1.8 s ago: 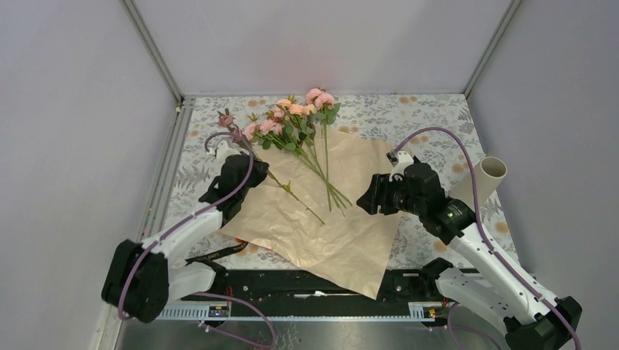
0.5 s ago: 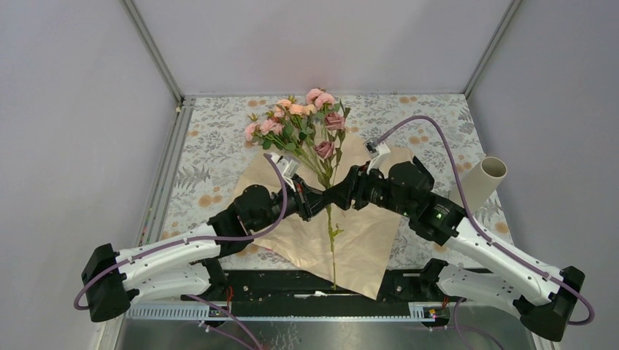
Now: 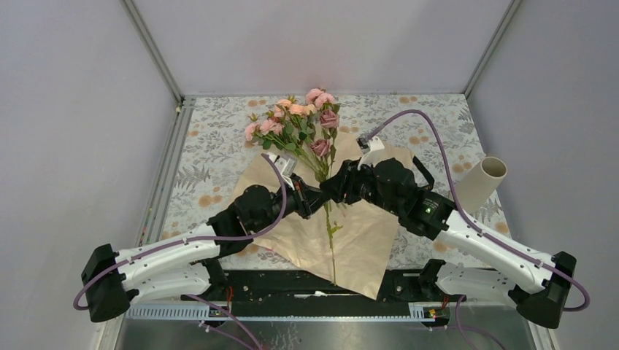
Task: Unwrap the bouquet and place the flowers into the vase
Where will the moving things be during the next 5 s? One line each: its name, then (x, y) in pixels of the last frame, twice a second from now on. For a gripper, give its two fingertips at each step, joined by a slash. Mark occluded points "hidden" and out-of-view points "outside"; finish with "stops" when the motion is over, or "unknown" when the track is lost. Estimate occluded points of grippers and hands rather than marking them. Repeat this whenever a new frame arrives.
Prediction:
dusty mauve rose stem: (328, 181) (329, 181) (345, 171) (400, 125) (472, 80) (523, 67) (532, 80) (527, 100) (523, 115) (521, 126) (523, 128)
robot's left gripper: (331, 193)/(332, 194) (331, 193)/(331, 194) (319, 188)/(335, 196) (244, 158)/(273, 161) (219, 166)/(249, 164) stops
robot's right gripper: (320, 184)/(329, 181) (318, 184)/(326, 182) (331, 179)/(331, 179) (395, 128)/(395, 128) (488, 54)/(488, 54) (549, 40)/(549, 40) (546, 73)/(546, 73) (524, 105)/(524, 105) (516, 125)/(516, 125) (512, 132)/(519, 135) (500, 135)/(525, 149)

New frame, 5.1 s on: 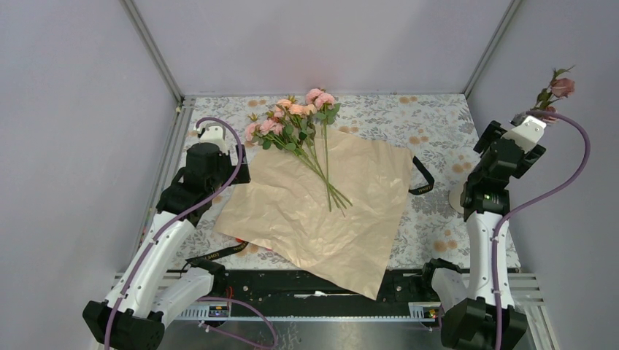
dusty mauve rose stem: (523, 129) (545, 141) (548, 146) stops
pink peony stem with broad leaves: (324, 140) (324, 140) (324, 140) (324, 140) (324, 140) (324, 140) (324, 140) (326, 140) (330, 134) (337, 106) (333, 114)
robot's left gripper: (215, 168)/(246, 166) (216, 168)/(247, 166) (221, 170)/(251, 167) (258, 163)/(280, 154) (311, 150)/(328, 146) (321, 164)/(331, 162) (325, 166)/(329, 165) (329, 167)/(329, 167) (331, 163)/(331, 163) (332, 149)/(332, 149) (323, 171)/(323, 171)
robot's right gripper: (498, 137)/(525, 151) (493, 145)/(521, 163) (461, 149)/(487, 161) (404, 157)/(424, 162) (385, 164)/(403, 168) (387, 165)/(404, 168) (387, 166)/(403, 170) (386, 167)/(403, 171) (387, 167)/(403, 171) (370, 152)/(382, 157) (341, 138)/(345, 141)

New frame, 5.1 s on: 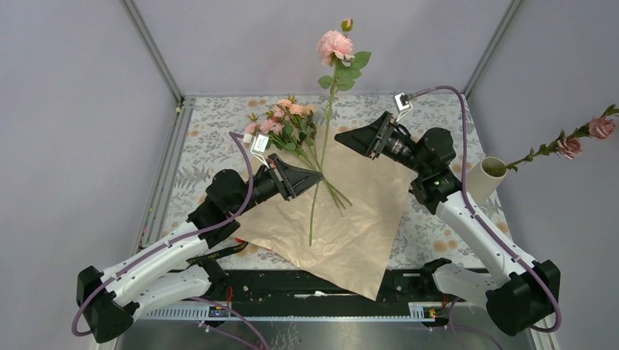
pink peony stem with broad leaves: (332, 116) (333, 127) (338, 128) (340, 129) (358, 129) (418, 115) (491, 81) (539, 53) (557, 66) (556, 87) (550, 111)
robot's left gripper: (322, 175)/(322, 175) (319, 186)/(320, 187) (320, 189)/(320, 189) (321, 192)/(321, 192) (290, 176)/(310, 184) (247, 161)/(272, 162) (221, 162)/(249, 158) stops
robot's right gripper: (336, 135)/(339, 136) (328, 126)/(331, 127) (329, 125)/(331, 126) (329, 125)/(329, 125) (345, 134)/(345, 134) (399, 140)/(399, 140) (483, 90)/(483, 90) (543, 49)/(543, 49) (556, 66)/(556, 66) (541, 99)/(541, 99) (527, 129)/(527, 129)

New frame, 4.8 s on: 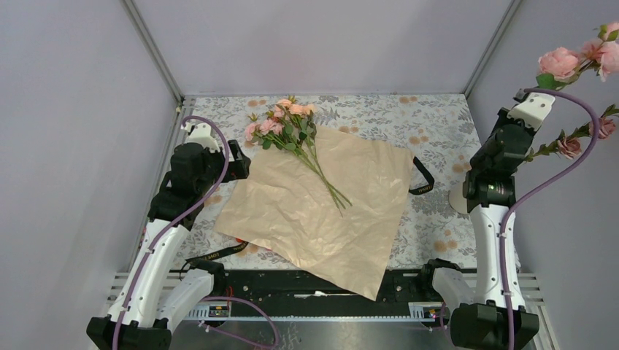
pink peony stem with broad leaves: (550, 100) (550, 123) (553, 131) (551, 126) (541, 118) (534, 112) stops
robot's left gripper: (220, 162)/(249, 159) (221, 164)/(250, 161) (223, 165)/(251, 162) (224, 165)/(252, 163) (224, 165)/(252, 163) (224, 166)/(252, 163) (237, 174)/(261, 166) (276, 180)/(293, 169) (294, 166)/(302, 159) (298, 163)/(301, 160) (300, 159)/(303, 156)
robot's right gripper: (530, 117)/(530, 117) (527, 143)/(527, 143) (528, 146)/(528, 146) (517, 148)/(528, 156) (500, 146)/(527, 167) (482, 152)/(509, 172) (456, 143)/(483, 155) (418, 159)/(433, 167) (409, 164)/(420, 170) stops

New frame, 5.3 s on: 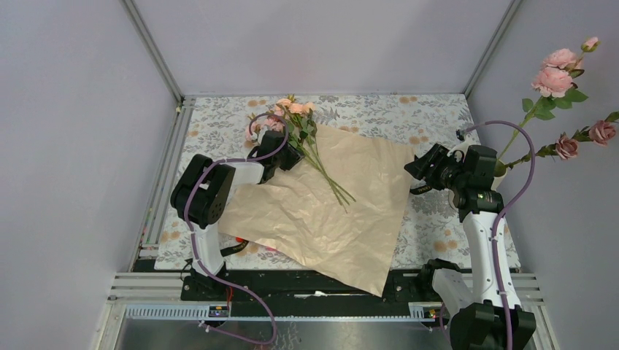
pink peony stem with bud: (291, 154) (291, 154) (291, 154) (284, 153) (276, 151) (268, 147) (266, 141) (280, 140) (295, 136) (298, 138) (301, 142)
robot's left gripper: (301, 157)/(303, 154) (301, 160)/(304, 157) (303, 158)/(304, 156) (296, 160)/(297, 159) (286, 157)/(287, 156) (280, 157)/(281, 156) (270, 154)/(272, 154) (285, 158)/(286, 159) (297, 165)/(297, 166) (299, 172)/(300, 173) (302, 176)/(302, 177)
robot's right gripper: (405, 166)/(416, 171) (405, 166)/(416, 171) (405, 166)/(416, 171) (405, 166)/(416, 171) (406, 168)/(417, 173) (406, 169)/(417, 174) (406, 170)/(417, 174) (376, 167)/(388, 169) (320, 167)/(326, 161) (296, 161)/(301, 156) (296, 158)/(300, 154)

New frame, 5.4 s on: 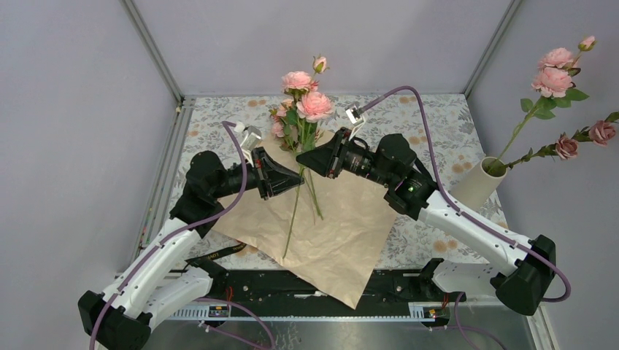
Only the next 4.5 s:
pink peony stem with bud: (303, 144) (330, 139) (374, 130) (439, 107) (518, 66) (552, 65) (560, 78) (551, 97) (546, 115) (542, 129)
robot's left gripper: (304, 178)/(304, 179) (303, 176)/(305, 180) (263, 155)/(286, 163) (225, 154)/(252, 148) (216, 155)/(244, 148) (212, 157)/(241, 149) stops
robot's right gripper: (297, 156)/(298, 155) (299, 155)/(299, 155) (346, 155)/(346, 155) (430, 132)/(430, 132) (500, 84)/(500, 84) (553, 69)/(553, 69) (545, 89)/(545, 89) (536, 118)/(536, 118) (529, 139)/(529, 139) (523, 144)/(523, 144)

